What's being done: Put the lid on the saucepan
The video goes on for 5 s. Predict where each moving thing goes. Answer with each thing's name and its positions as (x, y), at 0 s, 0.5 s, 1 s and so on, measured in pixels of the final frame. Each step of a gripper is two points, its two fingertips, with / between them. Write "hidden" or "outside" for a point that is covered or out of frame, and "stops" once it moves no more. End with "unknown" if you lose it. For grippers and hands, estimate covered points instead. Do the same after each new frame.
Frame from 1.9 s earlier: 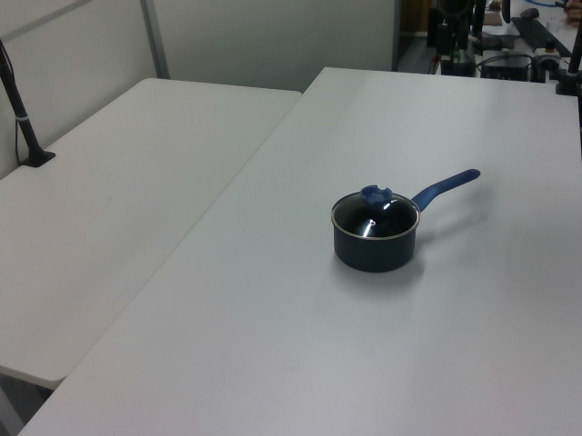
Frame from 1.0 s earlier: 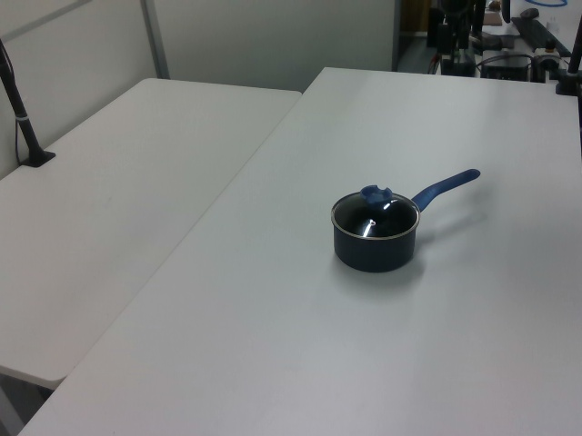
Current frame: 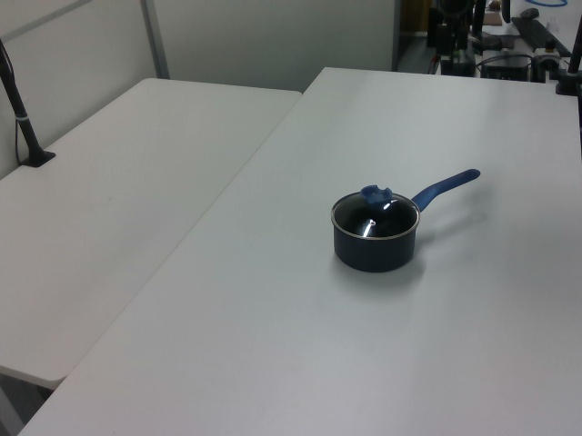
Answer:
gripper: (462, 50)/(448, 70) (458, 57)/(445, 77) (458, 57)/(444, 77) (458, 57)/(444, 77) (458, 57)/(444, 77) (458, 57)/(444, 77) (453, 69)/(438, 85) (448, 87)/(434, 105) (438, 94)/(424, 111) (434, 101)/(420, 119) (421, 103)/(409, 121)

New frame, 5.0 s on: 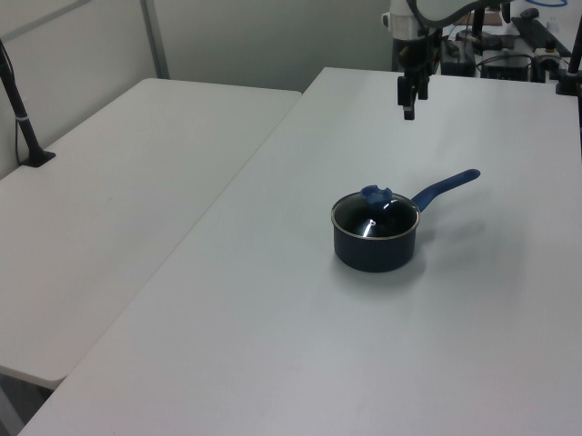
gripper: (422, 102)/(410, 121) (407, 114)/(398, 135) (396, 130)/(386, 152) (378, 170)/(363, 194) (368, 192)/(353, 216) (378, 190)/(366, 215) (384, 186)/(374, 212) (383, 192)/(375, 214) (382, 193)/(375, 211) (381, 188)/(375, 205) (380, 183)/(374, 199)

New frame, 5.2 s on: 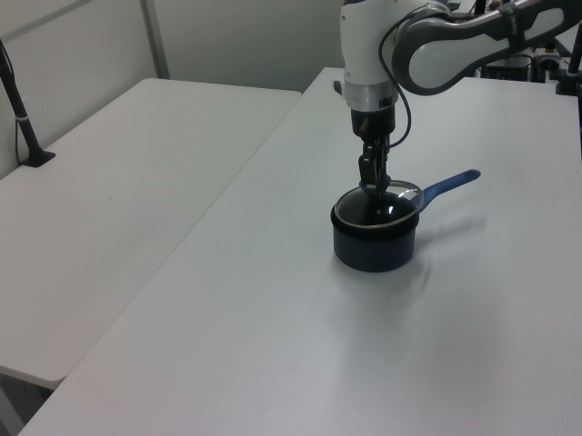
glass lid with blue knob: (379, 202) (370, 203) (363, 210) (365, 211) (369, 211) (378, 212) (390, 213) (398, 213) (401, 212) (402, 206) (399, 196)
dark blue saucepan: (381, 228) (381, 228) (381, 228) (381, 228) (382, 228) (386, 229) (396, 229) (402, 229) (405, 228) (407, 227) (403, 224)
gripper: (380, 182)/(374, 198) (376, 181)/(368, 197) (372, 192)/(363, 208) (373, 194)/(365, 210) (379, 194)/(371, 210) (387, 195)/(381, 212) (396, 195)/(392, 212) (404, 195)/(401, 212) (406, 194)/(403, 212) (414, 186)/(409, 213) (420, 128)/(410, 151)

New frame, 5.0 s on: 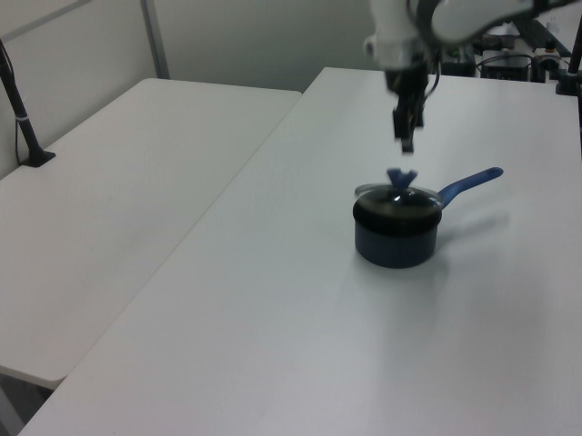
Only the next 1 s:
glass lid with blue knob: (399, 195) (397, 210) (397, 210)
gripper: (418, 132)/(408, 156) (435, 102)/(424, 127) (438, 94)/(426, 118)

